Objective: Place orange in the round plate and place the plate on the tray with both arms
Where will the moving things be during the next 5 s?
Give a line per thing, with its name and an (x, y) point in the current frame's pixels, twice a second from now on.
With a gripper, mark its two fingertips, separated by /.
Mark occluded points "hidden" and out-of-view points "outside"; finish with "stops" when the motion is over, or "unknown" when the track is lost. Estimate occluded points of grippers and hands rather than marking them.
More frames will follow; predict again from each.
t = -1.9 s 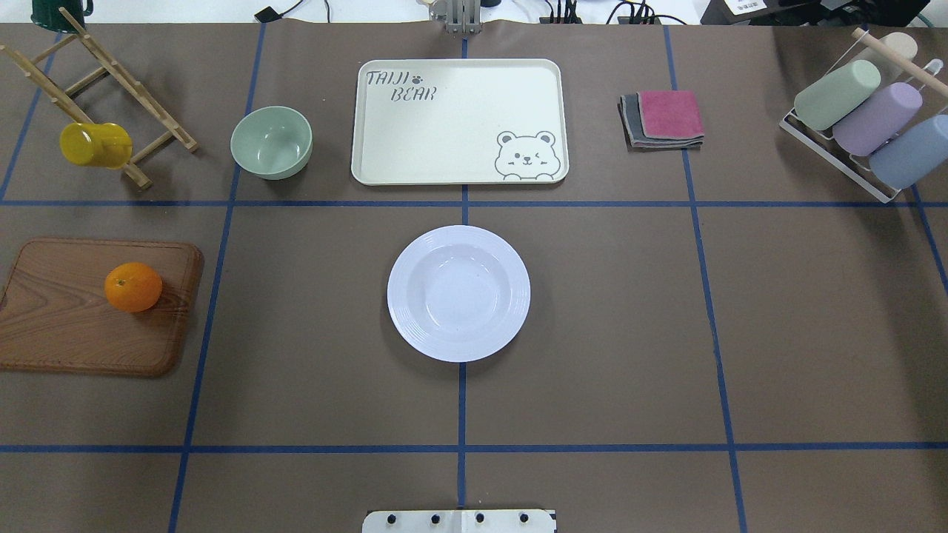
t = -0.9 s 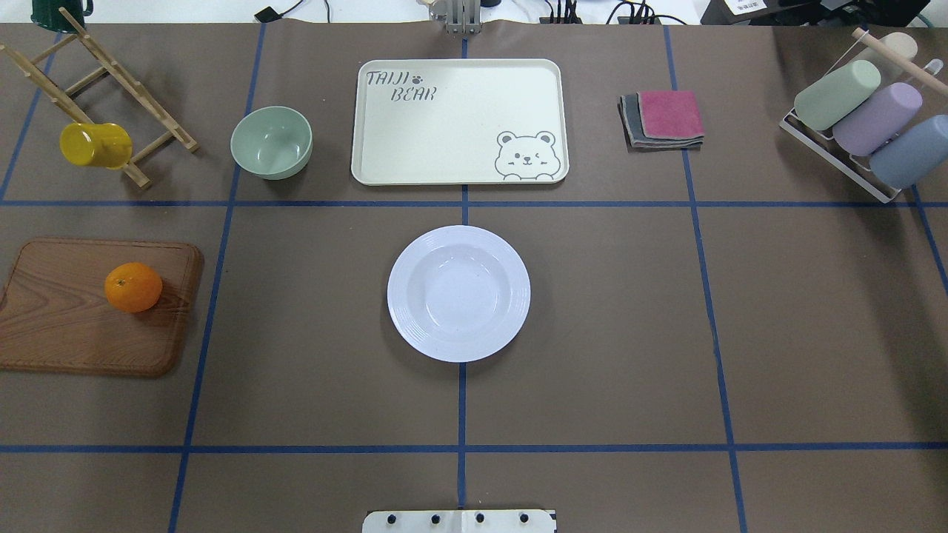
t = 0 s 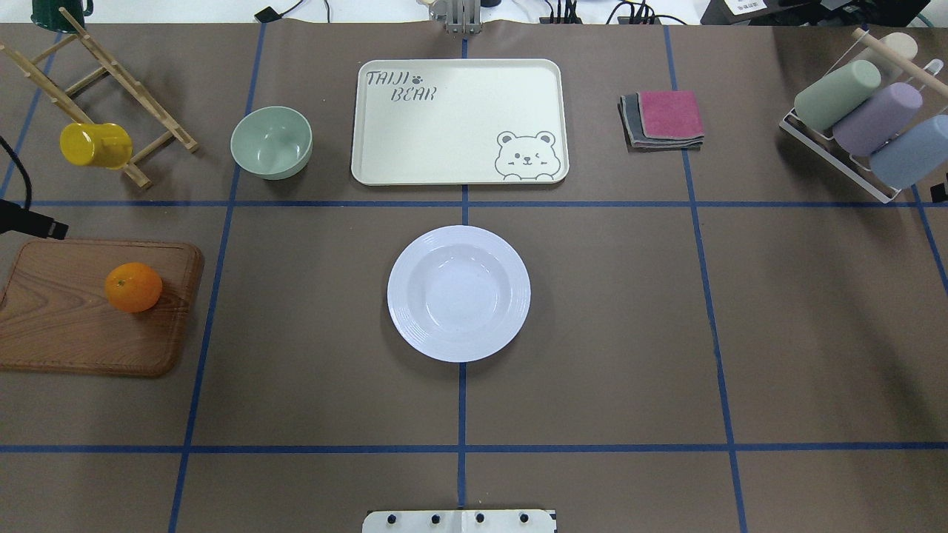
orange: (133, 287) (133, 287) (133, 287) (161, 278) (235, 276) (356, 282) (459, 284) stops
robot's left gripper: (9, 213)/(61, 230) (90, 260)/(142, 275) (107, 278)/(156, 295) (134, 277)/(174, 292) (233, 249)/(281, 257) (381, 281)/(431, 283) (439, 283)/(485, 284) (431, 274)/(487, 277) (316, 206)/(376, 219) (74, 137)/(134, 165) outside
robot's right gripper: (938, 196)/outside (931, 200)/outside (931, 200)/outside (928, 196)/outside (873, 179)/(926, 199) (803, 177)/(843, 211) (740, 193)/(776, 232) (683, 215)/(718, 253) (632, 249)/(662, 290) (597, 290)/(623, 331) (585, 307)/(608, 349)

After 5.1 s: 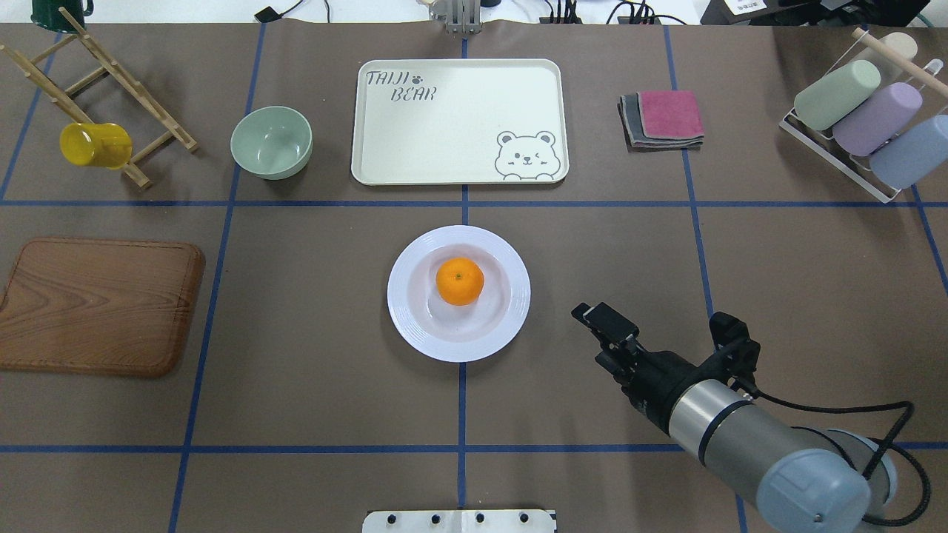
orange: (459, 281) (459, 281) (459, 281) (457, 278) (452, 267) (444, 243) (442, 207) (453, 95) (459, 83) stops
white round plate: (459, 293) (459, 293) (459, 293) (457, 290) (452, 280) (446, 261) (445, 228) (456, 110) stops
robot's right gripper: (578, 309)/(600, 351) (527, 314)/(544, 358) (501, 314)/(520, 358) (486, 301)/(503, 338) (489, 311)/(493, 319) (483, 284)/(484, 286) (490, 215)/(491, 217) (481, 136)/(481, 138) (479, 122)/(479, 126) (482, 120)/(501, 159) (569, 116)/(615, 150)

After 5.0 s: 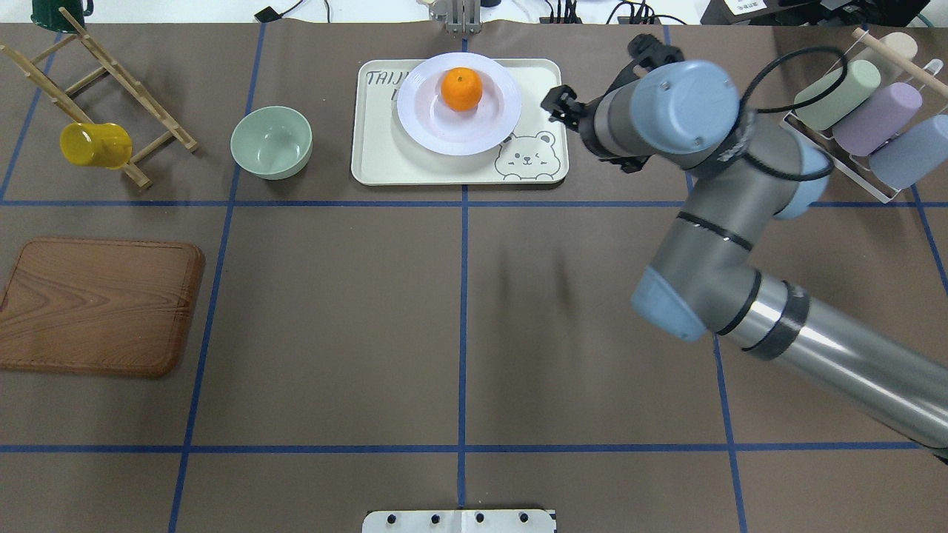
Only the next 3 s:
robot's right gripper: (557, 117)/(602, 153) (750, 108)/(810, 118) outside outside outside stops

